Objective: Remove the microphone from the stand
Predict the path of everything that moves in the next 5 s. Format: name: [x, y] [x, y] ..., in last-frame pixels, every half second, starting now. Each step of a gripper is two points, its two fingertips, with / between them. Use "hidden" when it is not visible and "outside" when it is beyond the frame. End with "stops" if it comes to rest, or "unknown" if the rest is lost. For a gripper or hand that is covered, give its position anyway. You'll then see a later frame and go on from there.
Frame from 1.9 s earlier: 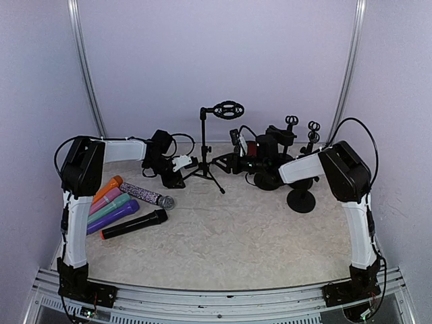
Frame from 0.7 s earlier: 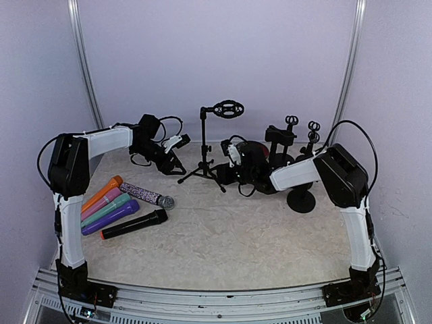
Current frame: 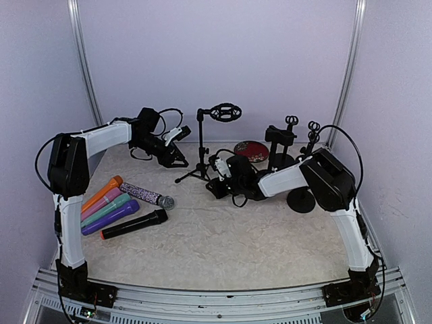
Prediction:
black tripod microphone stand with shock mount: [208, 144] [199, 154] [201, 154] [200, 155] [202, 155] [204, 156] stops
robot's left gripper: [184, 159]/[187, 166] [189, 157]/[190, 163] [193, 162]/[192, 167] [194, 164]/[194, 168] [198, 163]/[198, 165] [200, 167]/[200, 170] [203, 170]/[203, 172] [189, 171]/[190, 176] [184, 182]/[186, 187] stops
robot's right gripper: [206, 187]/[210, 186] [194, 201]/[202, 198] [202, 166]/[207, 165] [197, 156]/[202, 155] [198, 163]/[202, 162] [201, 166]/[203, 166] [207, 170]/[209, 168] [205, 170]/[211, 164] [211, 170]/[217, 171] [206, 167]/[208, 172] [205, 164]/[206, 168]

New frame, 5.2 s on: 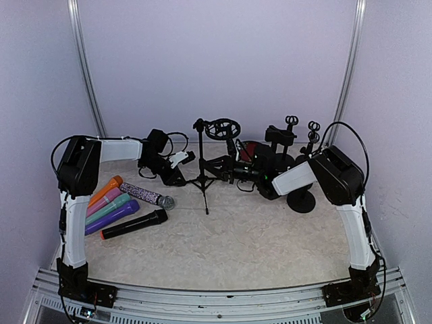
black tripod microphone stand with shock mount: [207, 157] [207, 157] [208, 156] [209, 156] [209, 156] [210, 155] [211, 156] [211, 158] [212, 161] stops
robot's right gripper: [206, 164]/[206, 167] [205, 167]/[207, 167] [205, 171]/[212, 167] [210, 162]/[213, 166] [209, 161]/[210, 165] [209, 160]/[209, 163] [209, 162]/[210, 162] [206, 167]/[212, 163] [212, 172]/[221, 169] [211, 173]/[216, 175] [212, 170]/[213, 175]

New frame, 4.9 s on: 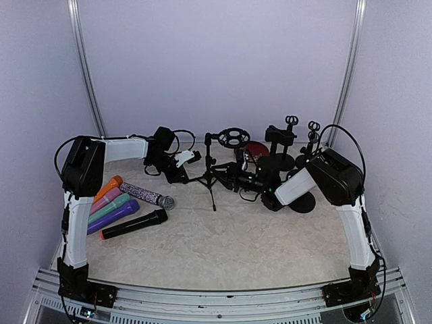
robot's right gripper: [212, 169]/[213, 173] [213, 165]/[213, 171] [218, 167]/[219, 175] [217, 154]/[217, 160] [215, 155]/[215, 159] [216, 159]/[216, 165] [214, 158]/[214, 163] [213, 160]/[213, 163] [214, 162]/[216, 162] [212, 168]/[218, 168] [217, 192]/[225, 194]

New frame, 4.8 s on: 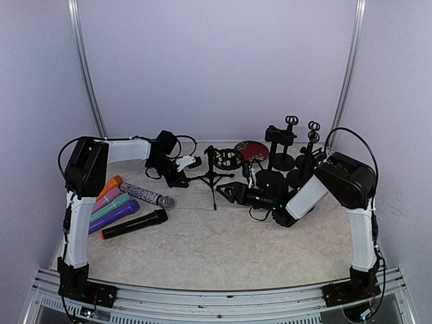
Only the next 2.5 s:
robot's left gripper: [187, 187]/[187, 187] [164, 158]/[174, 169] [132, 174]/[146, 187] [122, 188]/[141, 201] [122, 181]/[142, 192] [110, 169]/[133, 176]
robot's right gripper: [217, 189]/[225, 191] [212, 208]/[227, 206] [246, 194]/[268, 186] [295, 201]/[323, 196] [332, 175]/[359, 183] [335, 178]/[361, 182]

